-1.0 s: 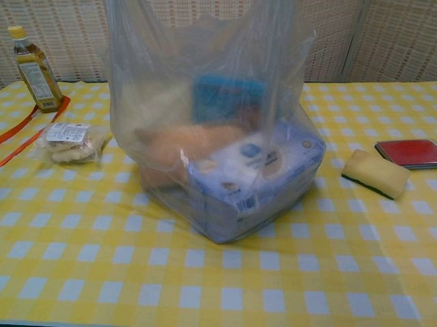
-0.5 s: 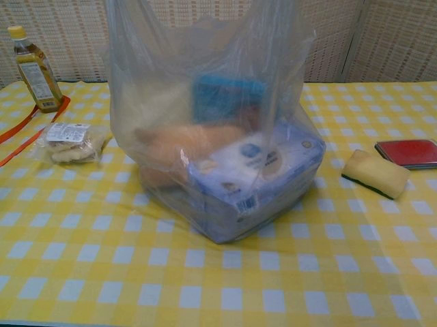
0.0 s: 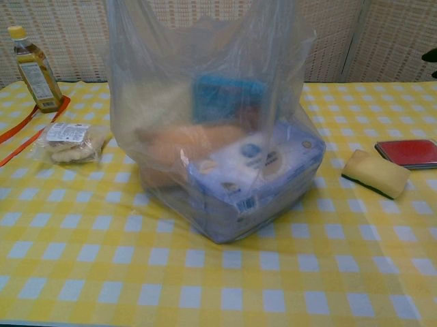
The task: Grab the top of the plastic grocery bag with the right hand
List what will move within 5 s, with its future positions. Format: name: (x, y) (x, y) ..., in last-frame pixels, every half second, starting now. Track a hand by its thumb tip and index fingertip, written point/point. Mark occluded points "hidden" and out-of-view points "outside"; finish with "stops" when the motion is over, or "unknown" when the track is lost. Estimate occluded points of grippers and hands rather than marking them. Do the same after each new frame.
black five-fingered robot hand: (436, 3)/(436, 16) (382, 0)/(359, 7) (319, 0)/(295, 0) (272, 0)/(247, 0) (223, 0)/(200, 0) (204, 7)/(180, 0) (211, 12)/(189, 0) (205, 16)/(182, 0) (195, 22)/(171, 0) (165, 32)/(147, 3) (132, 31)/(123, 6)

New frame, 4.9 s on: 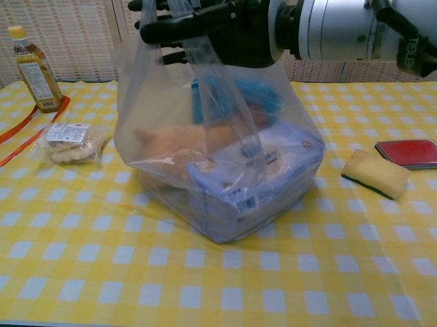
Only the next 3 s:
translucent plastic bag of groceries: (213, 130) (210, 131) (206, 131) (199, 132) (204, 127) (217, 123) (226, 112)
black five-fingered robot hand: (142, 33)/(130, 5) (106, 26)/(105, 8) (74, 22)/(83, 10) (41, 13)/(56, 20) (66, 2)/(75, 6) (116, 0)/(117, 0) outside

